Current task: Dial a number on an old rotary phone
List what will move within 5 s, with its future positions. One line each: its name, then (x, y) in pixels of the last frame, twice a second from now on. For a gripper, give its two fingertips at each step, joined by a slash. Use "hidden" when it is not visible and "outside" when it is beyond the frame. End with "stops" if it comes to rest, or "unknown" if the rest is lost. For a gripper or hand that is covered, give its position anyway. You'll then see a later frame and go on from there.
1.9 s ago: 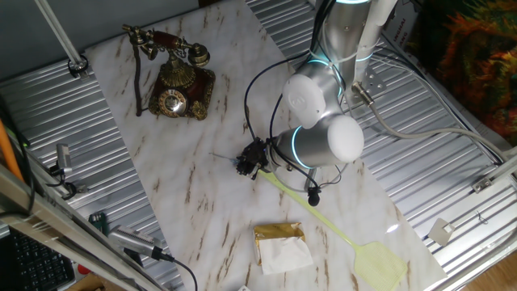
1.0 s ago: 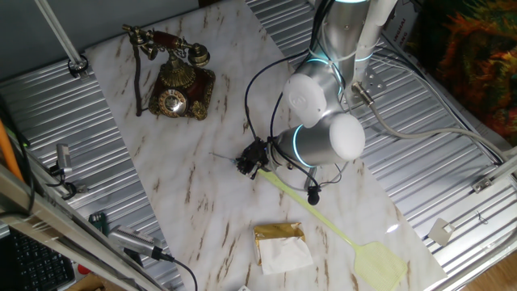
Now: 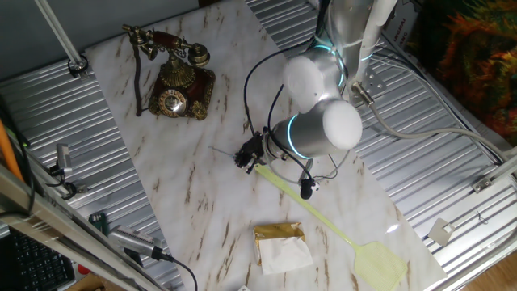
gripper: (238, 158)/(236, 160) (233, 152)/(231, 154) (227, 143)/(224, 144) (226, 141)/(223, 142) stops

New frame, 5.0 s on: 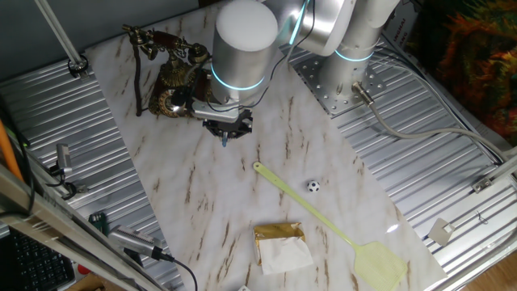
gripper: (227, 139)/(224, 139) (226, 140)/(223, 139) (214, 136)/(211, 136) (195, 130)/(192, 130) (186, 122)/(183, 122) (181, 118)/(177, 118) (176, 115)/(173, 115) (174, 112)/(171, 112) (172, 108)/(169, 108) (173, 106)/(170, 106) (173, 104)/(170, 104)

